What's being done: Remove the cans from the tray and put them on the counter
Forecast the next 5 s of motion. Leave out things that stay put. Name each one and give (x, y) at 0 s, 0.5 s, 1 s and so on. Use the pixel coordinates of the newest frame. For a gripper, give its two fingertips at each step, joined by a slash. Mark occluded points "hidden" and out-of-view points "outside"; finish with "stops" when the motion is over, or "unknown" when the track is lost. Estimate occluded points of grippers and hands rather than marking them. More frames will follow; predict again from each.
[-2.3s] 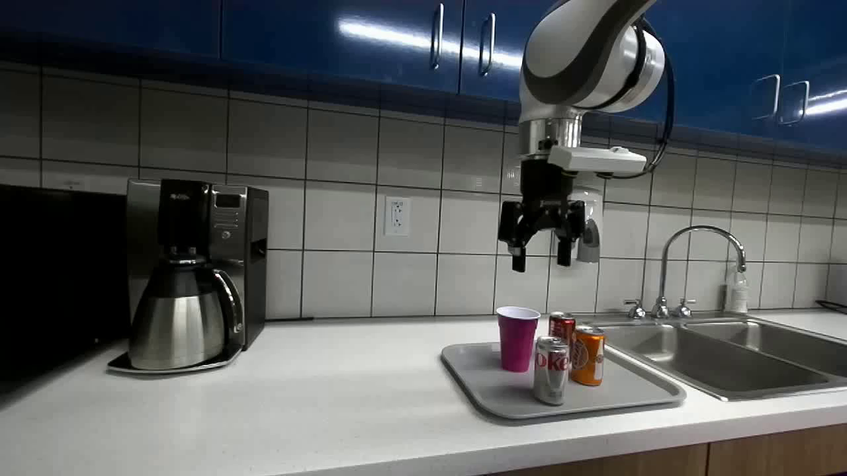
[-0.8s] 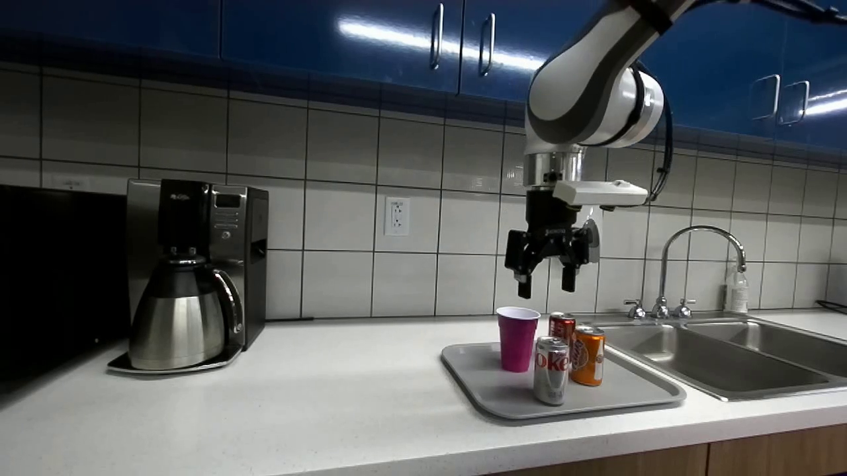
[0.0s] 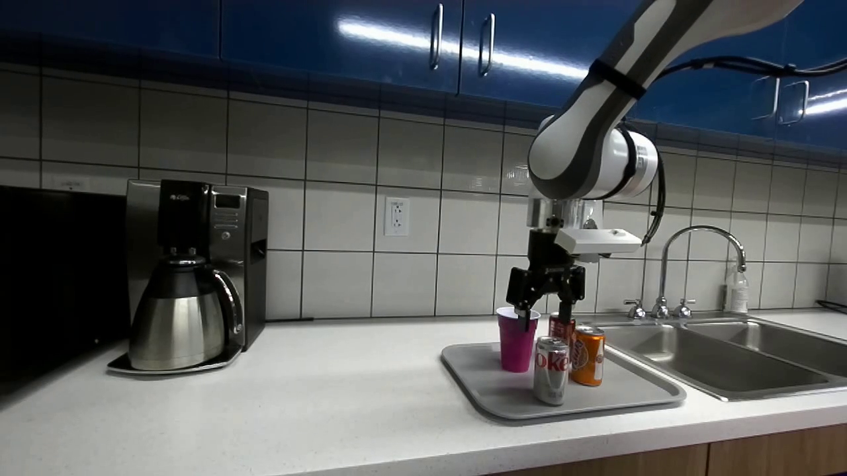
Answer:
silver Diet Coke can: (551, 370) (551, 370) (551, 370) (551, 370) (551, 370) (551, 370) (551, 370) (550, 370) (545, 368) (516, 350) (490, 340)
gripper: (561, 323)/(525, 330) (571, 324)/(535, 331) (580, 333)/(545, 339) (578, 351)/(543, 360) (566, 356)/(532, 366) (562, 356)/(529, 365) (563, 356)/(530, 365) (559, 362)/(537, 369) (556, 360)/(534, 367) (525, 342)/(504, 348) (498, 328)/(475, 334)

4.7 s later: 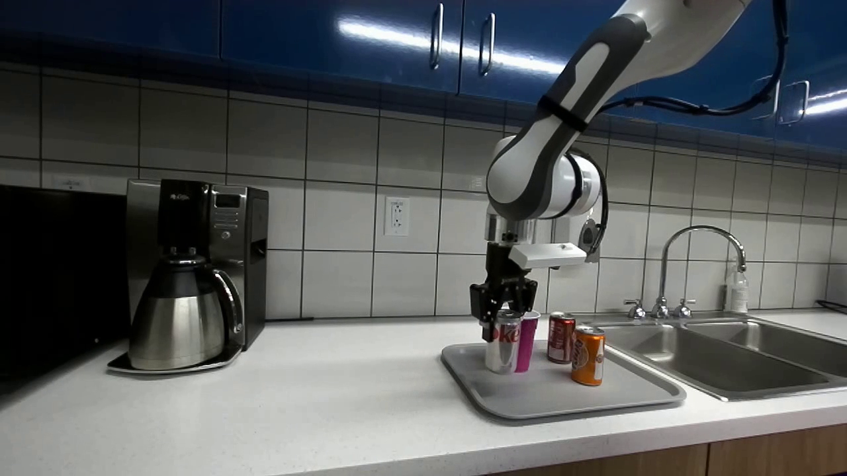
silver Diet Coke can: (503, 341) (480, 340) (458, 340) (449, 348) (440, 356) (434, 361) stops
gripper: (512, 334)/(490, 341) (486, 326)/(463, 332) (468, 330)/(443, 337) (457, 331)/(433, 338) (446, 346)/(422, 354) (444, 353)/(420, 362) (447, 338)/(411, 350) (450, 303)/(414, 313) (485, 289)/(450, 298) (536, 289)/(500, 298) (569, 297)/(532, 305)

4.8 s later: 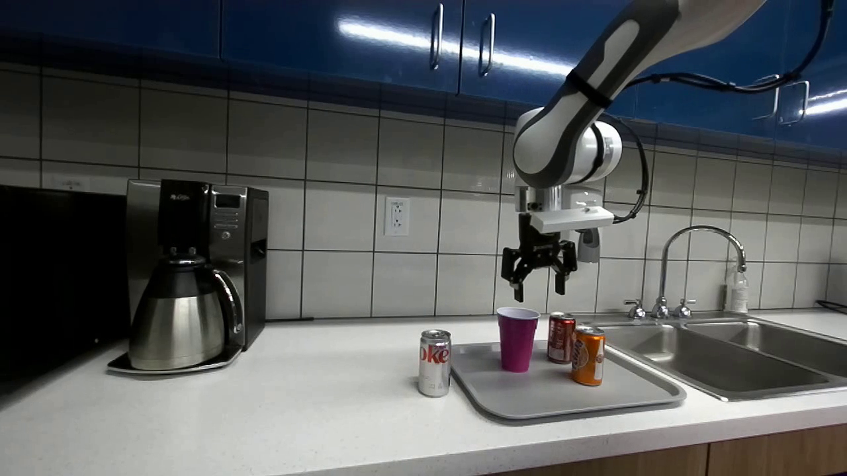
gripper: (557, 293)/(521, 301) (586, 300)/(548, 307) (597, 302)/(559, 308) (594, 299)/(555, 302) (597, 302)/(559, 305) (593, 311)/(556, 315) (585, 314)/(550, 319) (581, 323)/(546, 328) (580, 324)/(545, 329) (575, 329)/(551, 332) (574, 328)/(550, 331)

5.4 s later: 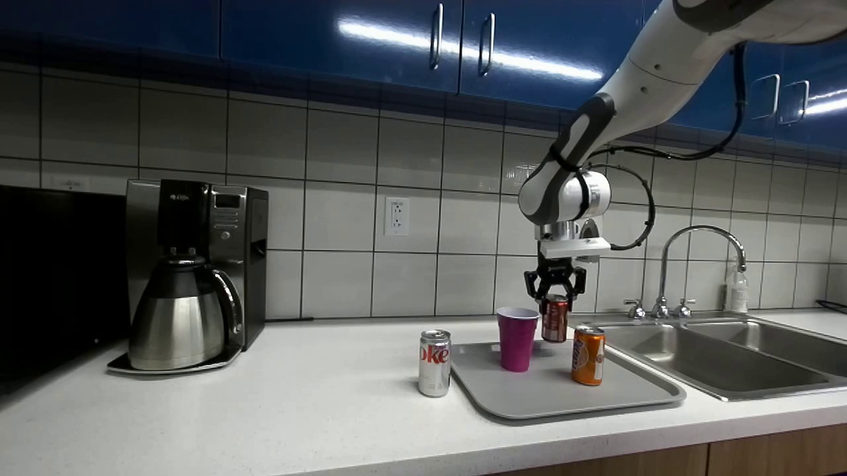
gripper: (567, 311)/(545, 314) (563, 295)/(541, 298) (560, 300)/(539, 303) (557, 301)/(537, 305) (554, 309)/(533, 313) (551, 311)/(531, 315) (551, 312)/(527, 316) (549, 292)/(520, 297) (555, 284)/(525, 288) (566, 294)/(535, 298) (582, 290)/(548, 294)

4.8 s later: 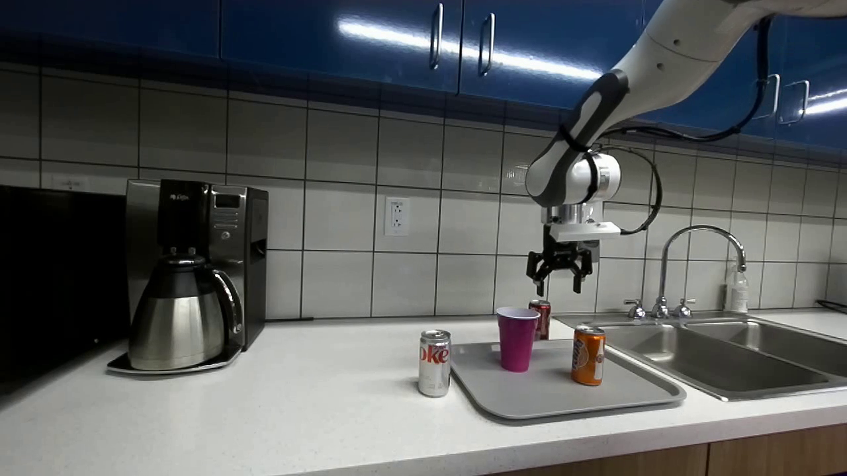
gripper: (575, 292)/(543, 296) (593, 288)/(558, 292) (607, 294)/(571, 298) (615, 307)/(578, 312) (616, 309)/(579, 314) (616, 314)/(579, 319) (614, 325)/(577, 331) (610, 331)/(574, 338) (608, 341)/(572, 348) (605, 346)/(574, 353) (601, 349)/(577, 354)

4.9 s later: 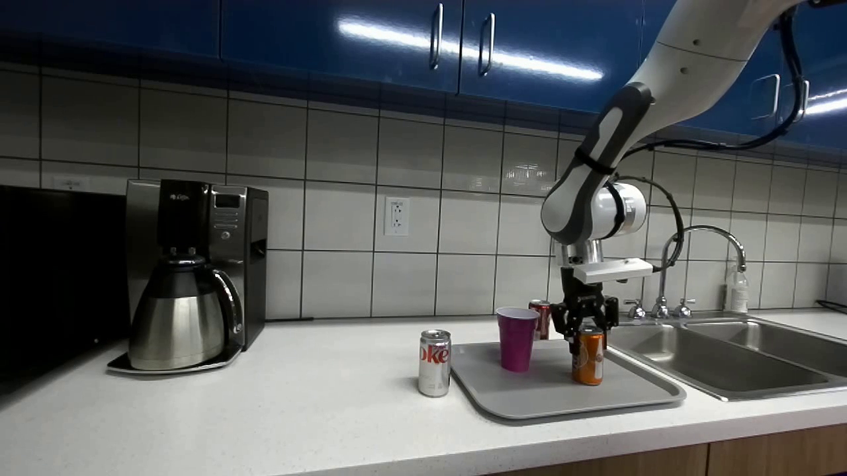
orange soda can: (588, 356) (584, 350) (576, 334) (567, 316) (557, 303) (541, 300) (524, 297) (510, 302) (506, 309) (503, 315) (500, 319)
gripper: (601, 349)/(577, 354) (598, 345)/(575, 351) (588, 329)/(565, 333) (579, 311)/(557, 316) (569, 297)/(548, 301) (552, 297)/(531, 301) (536, 294)/(515, 298) (521, 299)/(500, 302) (517, 307)/(496, 311) (515, 311)/(494, 315) (512, 315)/(492, 319)

